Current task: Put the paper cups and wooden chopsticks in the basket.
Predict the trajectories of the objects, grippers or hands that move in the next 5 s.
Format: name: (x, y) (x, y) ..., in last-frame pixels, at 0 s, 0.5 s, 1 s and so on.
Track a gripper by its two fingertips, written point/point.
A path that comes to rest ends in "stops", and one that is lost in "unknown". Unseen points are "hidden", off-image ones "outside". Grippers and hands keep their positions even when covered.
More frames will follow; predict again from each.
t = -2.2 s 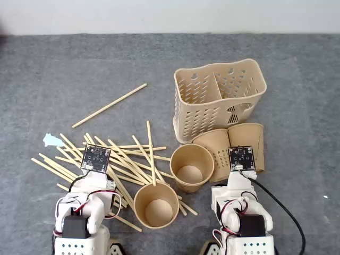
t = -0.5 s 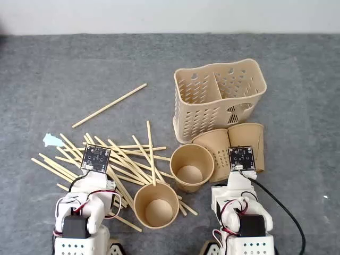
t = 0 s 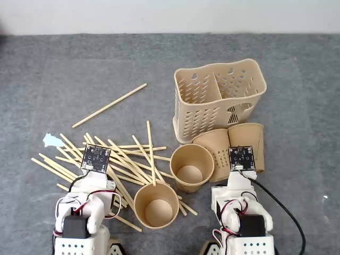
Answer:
brown paper cup: (191, 168) (191, 168) (191, 168) (191, 168) (191, 168) (188, 168) (185, 156) (196, 132) (217, 105) (237, 79) (240, 78)
right gripper: (219, 186)/(224, 186) (224, 170)/(227, 169) (231, 142)/(235, 142) (243, 136)/(257, 137) (212, 158)/(231, 157) (204, 166)/(218, 164) (204, 157)/(211, 156) (217, 134)/(221, 134) (236, 110)/(241, 111) (255, 87)/(260, 88) (233, 122)/(242, 120)

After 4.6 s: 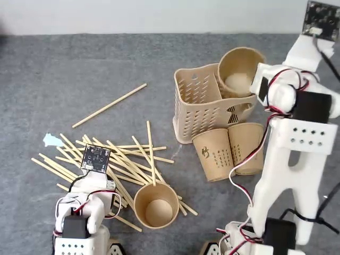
brown paper cup: (241, 74) (240, 78) (239, 83) stops
brown paper cup: (157, 206) (157, 206) (157, 206) (159, 207) (162, 209) (170, 201) (199, 153) (228, 106) (243, 76) (237, 74) (231, 70)
wooden chopstick: (151, 154) (151, 154) (151, 154) (147, 161) (141, 169) (137, 176) stops
right gripper: (259, 82)/(263, 83) (226, 133)/(236, 130) (194, 183)/(209, 177) (185, 197)/(198, 191) (181, 201)/(190, 197) (185, 196)/(189, 194) (214, 154)/(218, 153) (243, 112)/(247, 112) (260, 85)/(264, 85) (258, 80)/(262, 81) (256, 73)/(265, 74)

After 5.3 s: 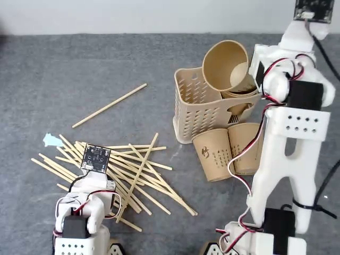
brown paper cup: (229, 67) (229, 67) (235, 73) (241, 78) (241, 78) (241, 78) (241, 75) (241, 74) (240, 75) stops
brown paper cup: (247, 148) (247, 148) (247, 148) (247, 148) (247, 148) (247, 148) (249, 146) (250, 145) (248, 145) (246, 146) (238, 148)
brown paper cup: (215, 154) (215, 154) (215, 154) (215, 154) (215, 154) (215, 154) (217, 154) (218, 154) (217, 154) (214, 154) (206, 157)
right gripper: (255, 67)/(270, 69) (246, 43)/(257, 44) (251, 71)/(262, 73) (256, 99)/(267, 101) (251, 152)/(268, 154) (239, 153)/(264, 154) (236, 150)/(265, 151) (237, 149)/(264, 150) (236, 152)/(261, 153) (235, 155)/(258, 157) (232, 164)/(252, 165)

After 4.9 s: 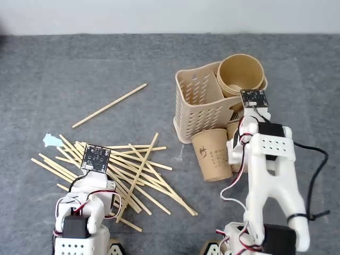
brown paper cup: (244, 146) (218, 153) (211, 154) (217, 153) (220, 152) (223, 151) (223, 154) (230, 133) (242, 94) (247, 74) (251, 59)
brown paper cup: (212, 155) (187, 164) (182, 165) (188, 161) (190, 160) (190, 159) (184, 164) (183, 166) (186, 166) stops
right gripper: (234, 158)/(255, 160) (231, 178)/(250, 175) (222, 178)/(247, 171) (206, 172)/(234, 163) (209, 168)/(238, 160) (211, 165)/(240, 159) (213, 170)/(240, 161) (217, 151)/(247, 143) (222, 115)/(257, 109) (225, 92)/(263, 88) (227, 72)/(268, 71)

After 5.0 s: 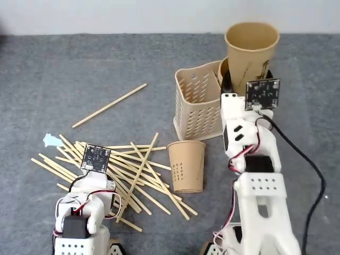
brown paper cup: (251, 59) (253, 51) (249, 47) (258, 52) (260, 57) (245, 69) (245, 72) (245, 73) (245, 73) (244, 72) (240, 73)
right gripper: (227, 72)/(268, 71) (227, 63)/(268, 63) (225, 59)/(266, 59) (230, 62)/(269, 62) (232, 67)/(272, 69) (225, 73)/(267, 78) (222, 106)/(258, 106) (199, 158)/(232, 151) (174, 162)/(205, 158) (169, 163)/(200, 158) (166, 163)/(197, 158)

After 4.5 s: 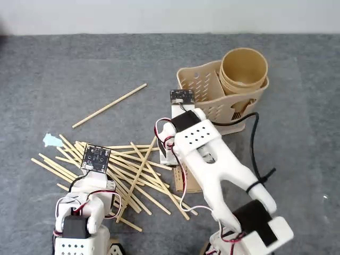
brown paper cup: (243, 81) (239, 82) (236, 82) (241, 82) (246, 81) stops
brown paper cup: (243, 76) (240, 77) (236, 77) (242, 77) (247, 76) stops
brown paper cup: (244, 72) (240, 73) (236, 73) (243, 73) (249, 72) stops
brown paper cup: (188, 166) (188, 166) (189, 166) (190, 166) (189, 166) (190, 166) (190, 166) (189, 166) (189, 166) (192, 166) (188, 157)
right gripper: (169, 163)/(200, 158) (166, 163)/(197, 158) (163, 164)/(194, 158) (167, 169)/(197, 163) (172, 171)/(203, 164) (181, 175)/(210, 166) (180, 186)/(208, 172) (173, 182)/(202, 170) (174, 184)/(203, 172) (176, 183)/(205, 173) (176, 176)/(203, 165)

